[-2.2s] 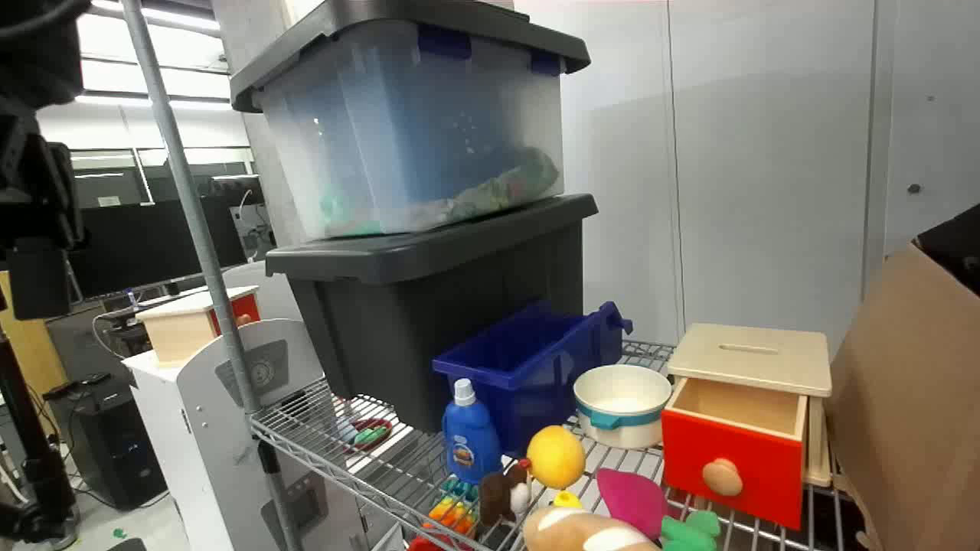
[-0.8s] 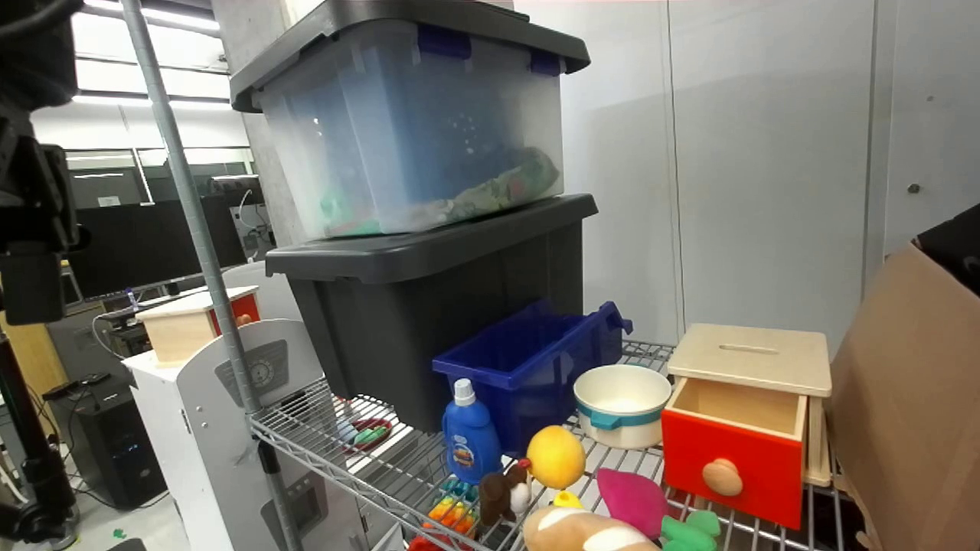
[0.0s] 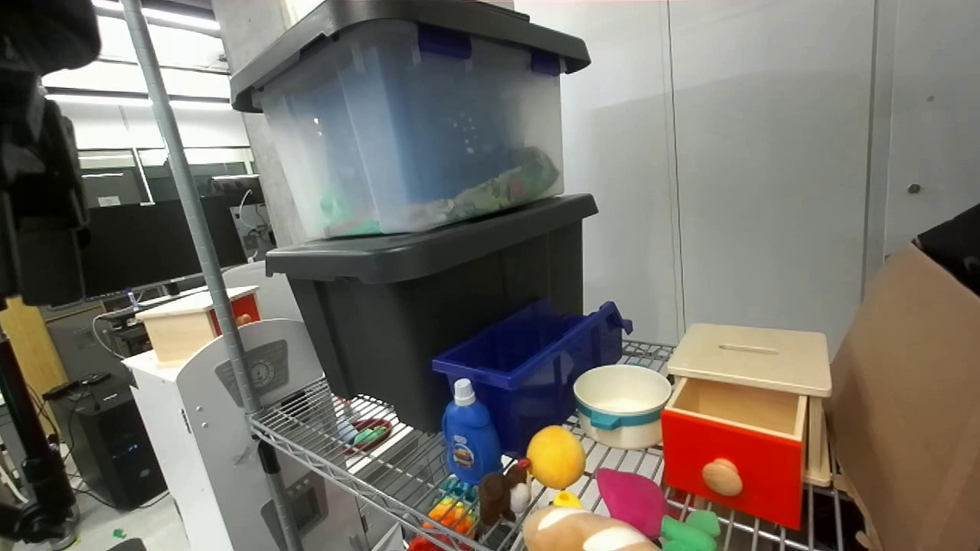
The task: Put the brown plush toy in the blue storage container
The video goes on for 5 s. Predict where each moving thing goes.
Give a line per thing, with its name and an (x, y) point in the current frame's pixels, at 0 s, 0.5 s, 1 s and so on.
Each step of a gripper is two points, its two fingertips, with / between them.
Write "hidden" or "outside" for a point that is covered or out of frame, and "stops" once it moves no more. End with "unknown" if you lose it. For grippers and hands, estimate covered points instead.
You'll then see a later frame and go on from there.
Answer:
gripper: outside/(53, 300) (117, 248)/(97, 272) (171, 262)/(127, 300) (265, 264)/(194, 307) (393, 188)/(303, 236) (429, 216)/(337, 238) (457, 308)/(356, 308) (511, 371)/(397, 359) (578, 377)/(452, 378) (573, 385)/(449, 384) (568, 409)/(444, 404)

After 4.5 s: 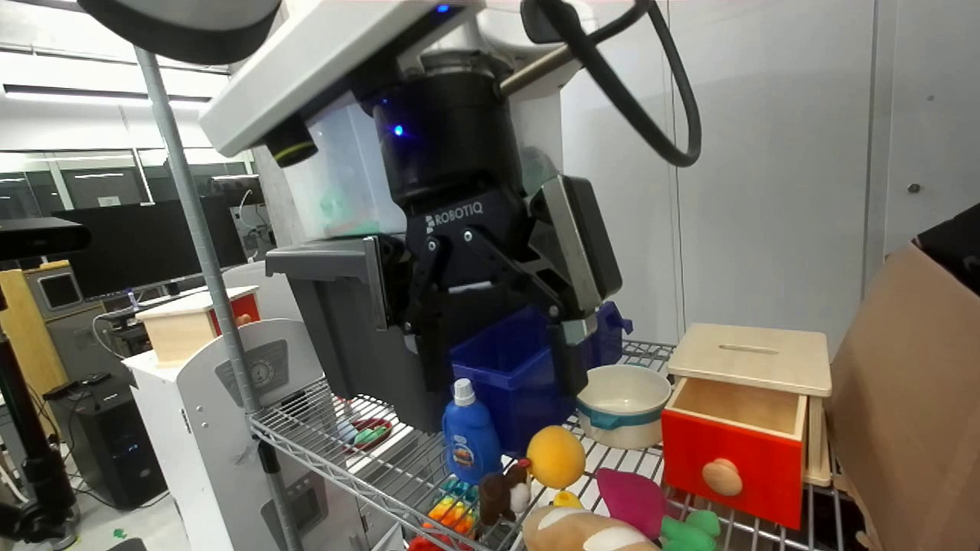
gripper: (571, 390)/(447, 388) (571, 406)/(446, 402) (626, 346)/(493, 362) (650, 320)/(530, 339) (640, 346)/(532, 353) (628, 377)/(528, 373) (609, 411)/(515, 400) (598, 446)/(504, 430) (627, 488)/(517, 480) (670, 477)/(552, 489) (658, 429)/(555, 451)

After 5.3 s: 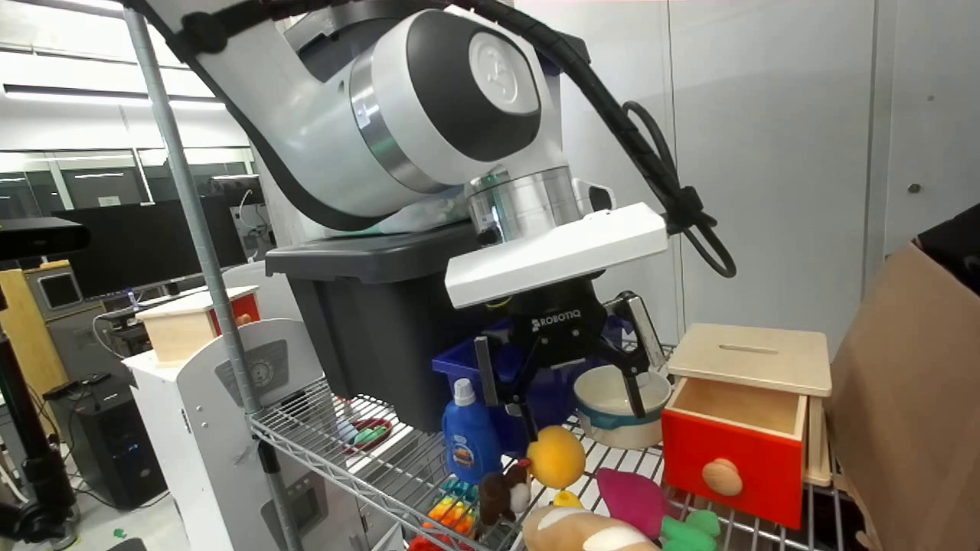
gripper: (634, 414)/(538, 436) (615, 427)/(521, 447) (643, 465)/(541, 482) (658, 482)/(553, 496) (649, 477)/(549, 492) (631, 489)/(537, 499) (616, 488)/(525, 497) (602, 505)/(510, 512) (599, 526)/(503, 530) (608, 538)/(519, 540) (589, 546)/(552, 547)

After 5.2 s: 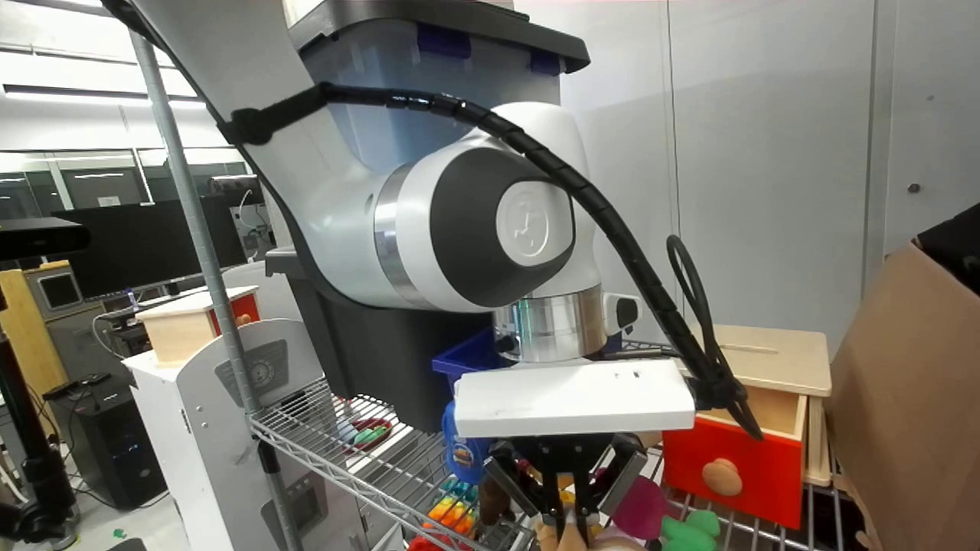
brown bread-shaped plush toy: (596, 548) (598, 535) (602, 527) (612, 525) (626, 525) (651, 498) (665, 454) (688, 438) (704, 418) (692, 360) (684, 299)
gripper: (580, 547)/(564, 547) (575, 529)/(565, 529) (570, 491)/(559, 491) (577, 500)/(566, 499) (588, 497)/(576, 497) (607, 459)/(594, 459) (625, 414)/(612, 414) (650, 395)/(636, 394) (667, 381)/(653, 381) (662, 332)/(650, 333) (658, 279)/(647, 280)

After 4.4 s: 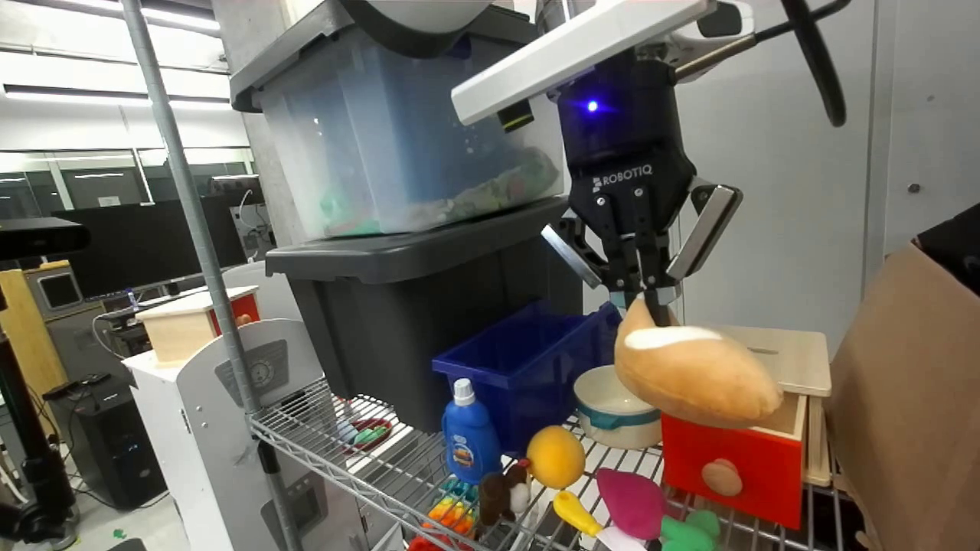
brown bread-shaped plush toy: (694, 372) (686, 311) (662, 276) (624, 258) (603, 252) (592, 253) (582, 255) (573, 258) (566, 260) (561, 267) (560, 277)
gripper: (661, 343)/(649, 343) (660, 288)/(649, 290) (641, 259)/(632, 261) (603, 245)/(594, 247) (583, 241)/(576, 243) (579, 238)/(572, 239) (570, 242)/(563, 244) (556, 247)/(549, 249) (550, 249)/(543, 251) (548, 252)/(541, 254) (552, 257)/(531, 262)

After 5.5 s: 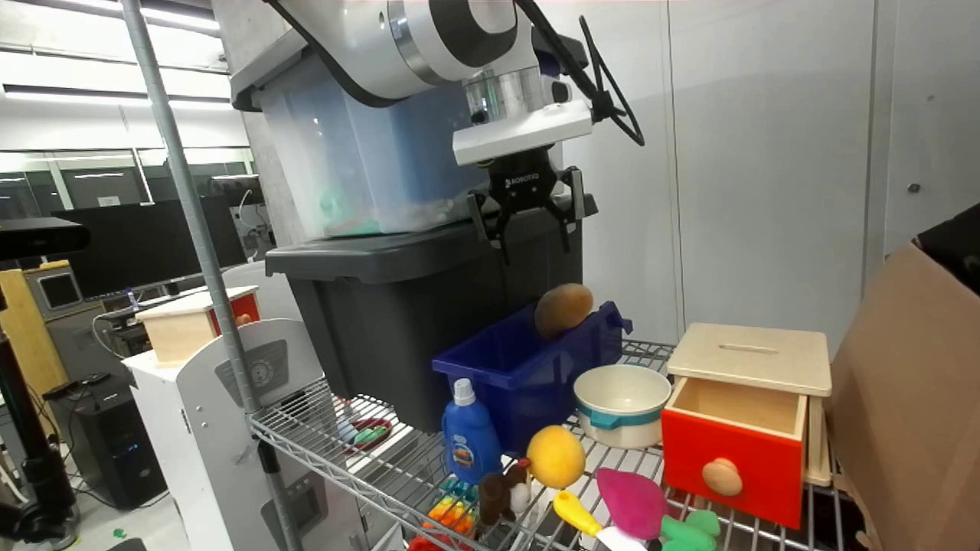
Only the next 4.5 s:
brown bread-shaped plush toy: (562, 311) (520, 365) hidden hidden hidden hidden hidden hidden hidden hidden
gripper: (565, 251)/(512, 262) (570, 246)/(506, 260) (567, 252)/(503, 263) (555, 257)/(491, 267) (551, 259)/(487, 269) (548, 256)/(482, 268) (547, 256)/(482, 270) (548, 258)/(482, 273) (548, 261)/(482, 275) (548, 266)/(482, 281)

